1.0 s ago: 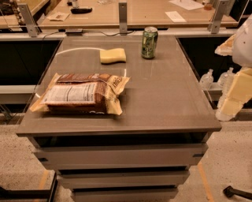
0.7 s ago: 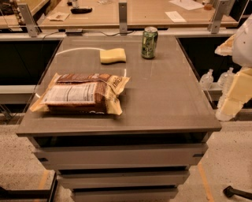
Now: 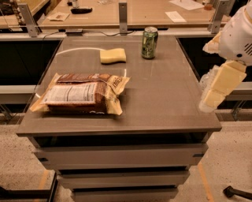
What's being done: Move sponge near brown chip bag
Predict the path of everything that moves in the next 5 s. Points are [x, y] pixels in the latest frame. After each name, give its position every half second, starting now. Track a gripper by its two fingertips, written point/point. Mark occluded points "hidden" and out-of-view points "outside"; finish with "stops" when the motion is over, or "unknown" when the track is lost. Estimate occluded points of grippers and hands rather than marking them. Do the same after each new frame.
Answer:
robot gripper with yellow fingers: [205, 109]/[205, 95] [187, 106]/[188, 93] [169, 102]/[171, 90] [161, 97]/[163, 85] [160, 95]/[163, 84] [142, 91]/[145, 79] [125, 81]/[129, 72] [113, 72]/[118, 63] [110, 66]/[115, 58] [106, 65]/[111, 56] [105, 60]/[110, 52]

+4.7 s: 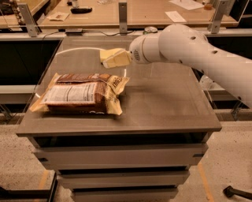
yellow sponge: [113, 56] [113, 56] [113, 56] [113, 56] [113, 56] [113, 56] [113, 56] [113, 56] [109, 55] [106, 53] [106, 51]
robot gripper with yellow fingers: [106, 65]/[111, 56] [105, 57]/[110, 50] [106, 53]/[110, 46] [107, 51]/[111, 44] [108, 52]/[111, 44] [109, 55]/[111, 47] [109, 61]/[110, 52] [108, 64]/[108, 52] [105, 64]/[106, 51] [103, 60]/[105, 49] [104, 58]/[106, 48]

